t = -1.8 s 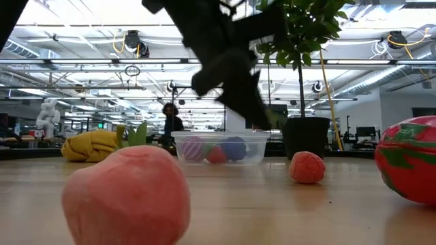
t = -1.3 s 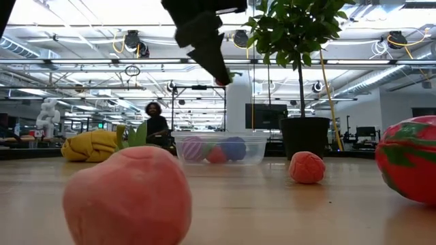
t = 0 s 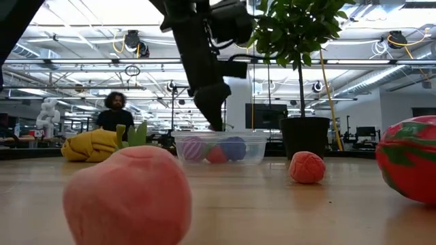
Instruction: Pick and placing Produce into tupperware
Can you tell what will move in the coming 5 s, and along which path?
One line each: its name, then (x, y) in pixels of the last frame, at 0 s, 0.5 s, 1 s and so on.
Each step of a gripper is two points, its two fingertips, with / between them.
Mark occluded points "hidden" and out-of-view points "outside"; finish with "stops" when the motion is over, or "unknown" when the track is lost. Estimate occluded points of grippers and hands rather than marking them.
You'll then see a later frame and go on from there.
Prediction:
small toy strawberry: (218, 127) (214, 134) (211, 140) (213, 142) (213, 144) (213, 146) (213, 149) stops
robot's left gripper: (219, 129)/(220, 132) (211, 140)/(213, 143) (211, 140)/(213, 143) (215, 138)/(216, 141) (215, 139)/(216, 142) (215, 138)/(218, 143) (216, 121)/(220, 126) (199, 62)/(199, 54) (196, 55)/(190, 40) (168, 120)/(156, 106) (136, 127)/(158, 98)

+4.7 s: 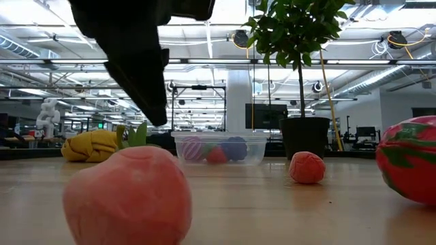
leafy toy strawberry: (136, 152) (136, 152) (136, 152) (133, 153) (131, 155) (128, 155) (127, 155) (132, 151) (123, 155) (118, 155) (117, 154)
robot's left gripper: (162, 122)/(160, 105) (145, 120)/(175, 85) (138, 133)/(172, 103) (131, 180)/(167, 161) (127, 189)/(162, 174) (124, 189)/(151, 179) (133, 188)/(155, 178) (155, 162)/(175, 148) (169, 91)/(182, 81) (146, 84)/(155, 76) (124, 81)/(149, 63)

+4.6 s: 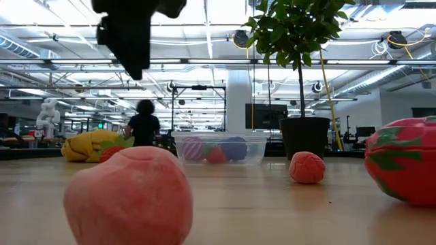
leafy toy strawberry: (117, 154) (117, 154) (117, 154) (117, 154) (116, 154) (116, 154) (116, 154) (116, 154) (115, 154) (120, 155) (127, 155)
robot's left gripper: (140, 82)/(147, 72) (119, 86)/(151, 69) (99, 134)/(142, 129) (107, 140)/(151, 136) (102, 160)/(147, 162) (99, 169)/(144, 172) (102, 168)/(145, 171) (98, 169)/(142, 172) (106, 168)/(134, 171) (112, 168)/(132, 170) (132, 133)/(153, 130)

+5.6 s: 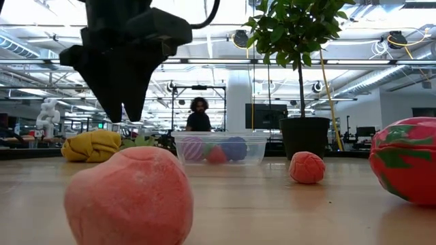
leafy toy strawberry: (136, 155) (136, 155) (136, 155) (136, 155) (136, 155) (137, 155) (140, 155) (140, 155) (151, 147) (182, 119) (214, 102)
robot's left gripper: (119, 122)/(136, 121) (123, 120)/(139, 118) (128, 109)/(99, 119) (128, 129)/(96, 152) (139, 148)/(94, 175) (159, 146)/(119, 172) (153, 167)/(118, 194) (147, 176)/(120, 193) (153, 167)/(140, 176) (180, 123)/(174, 129) (220, 107)/(222, 108)

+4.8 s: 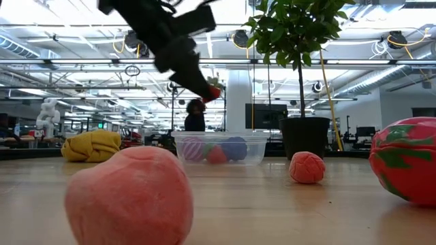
leafy toy strawberry: (212, 90) (218, 120) (213, 139) (212, 145) stops
small pink round fruit: (307, 167) (307, 167) (307, 167) (307, 167) (307, 167) (307, 167) (307, 167) (307, 167) (307, 167) (295, 155) (266, 123)
robot's left gripper: (213, 97)/(213, 100) (218, 125)/(221, 125) (219, 124)/(223, 124) (215, 96)/(218, 94) (209, 58)/(194, 29) (256, 82)/(260, 46) (291, 129)/(310, 120) (291, 155)/(312, 156) (302, 159)/(329, 156) (297, 166)/(319, 169) (303, 166)/(313, 167)

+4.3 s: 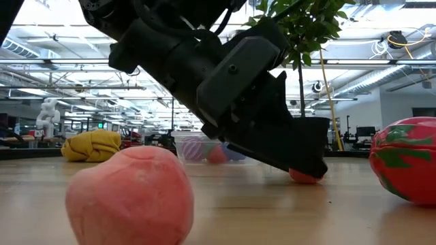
small pink round fruit: (307, 167) (278, 136) (249, 104) (220, 73) (221, 104) (233, 119) (232, 126) (227, 133) (224, 137) (224, 137) (239, 147)
robot's left gripper: (295, 167)/(321, 170) (300, 166)/(316, 168) (304, 166)/(309, 167) (222, 76)/(224, 77) (215, 112)/(217, 112) (236, 119)/(238, 120) (237, 130)/(239, 131) (230, 135)/(231, 136) (224, 138)/(226, 139) stops

